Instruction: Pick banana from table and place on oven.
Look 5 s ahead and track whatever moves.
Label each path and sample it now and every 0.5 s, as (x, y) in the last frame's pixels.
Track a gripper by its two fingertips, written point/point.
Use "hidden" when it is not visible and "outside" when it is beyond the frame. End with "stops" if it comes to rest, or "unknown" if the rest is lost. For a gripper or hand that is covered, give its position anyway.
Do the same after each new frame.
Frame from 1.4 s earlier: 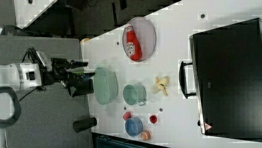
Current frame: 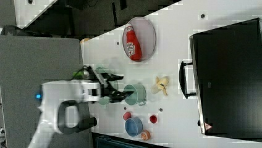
peeled toy banana: (160, 85) (160, 85) (160, 85) (159, 84) (156, 82) (134, 85) (88, 75) (129, 77) (179, 79) (226, 81) (226, 81)
black robot gripper: (124, 77)/(133, 92) (135, 80)/(144, 94) (145, 84)/(154, 95) (151, 85)/(158, 94) (148, 85)/(154, 90) (126, 87)/(133, 92) (79, 80)/(86, 86) (119, 81)/(127, 88) (168, 82)/(176, 92) (213, 84)/(222, 95) (181, 77)/(198, 93)

